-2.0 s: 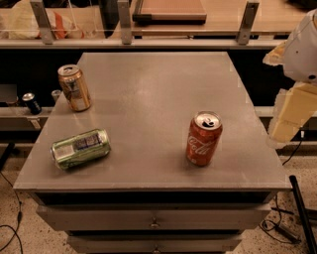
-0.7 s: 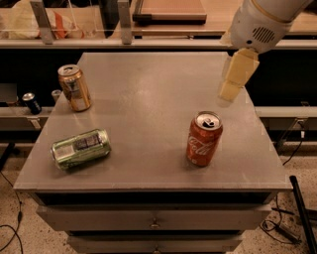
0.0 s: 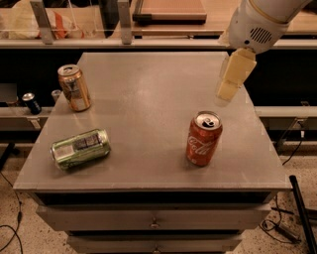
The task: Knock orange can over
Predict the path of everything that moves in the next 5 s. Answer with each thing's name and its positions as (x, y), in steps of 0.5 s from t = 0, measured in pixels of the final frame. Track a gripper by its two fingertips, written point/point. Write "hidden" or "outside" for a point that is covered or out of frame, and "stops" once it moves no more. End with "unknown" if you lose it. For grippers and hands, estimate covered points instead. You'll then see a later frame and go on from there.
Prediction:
robot gripper: (220, 103)/(218, 41) (204, 98)/(208, 39) (185, 96)/(192, 39) (165, 96)/(172, 42) (145, 97)/(153, 44) (128, 96)/(142, 47) (112, 95)/(132, 50) (98, 98)/(119, 53) (84, 100)/(106, 55) (74, 102)/(96, 57) (71, 103)/(93, 58)

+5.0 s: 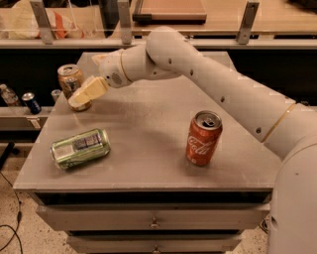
orange can: (75, 88) (75, 88) (75, 88) (75, 87) (76, 86) (80, 84) (87, 79) (101, 73) (111, 70) (119, 68) (122, 67)
robot gripper: (71, 103)/(93, 58) (70, 104)/(91, 59) (68, 98)/(83, 65) (68, 92)/(76, 72) (69, 90)/(77, 72) (73, 88)/(81, 70) (81, 84)/(89, 66) (95, 79)/(102, 61) (106, 77)/(112, 58) (116, 77)/(119, 57) (122, 77)/(122, 57)

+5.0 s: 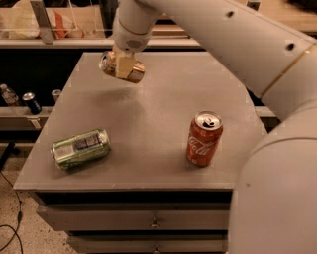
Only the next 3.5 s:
orange can: (122, 67) (117, 73) (113, 79) (109, 86) (107, 89) stops
robot gripper: (122, 77)/(122, 57) (117, 83)/(115, 63) (113, 89)/(109, 69) (110, 95)/(105, 75) (108, 99)/(104, 79) (111, 104)/(101, 74) (114, 107)/(99, 69) (114, 108)/(100, 70)

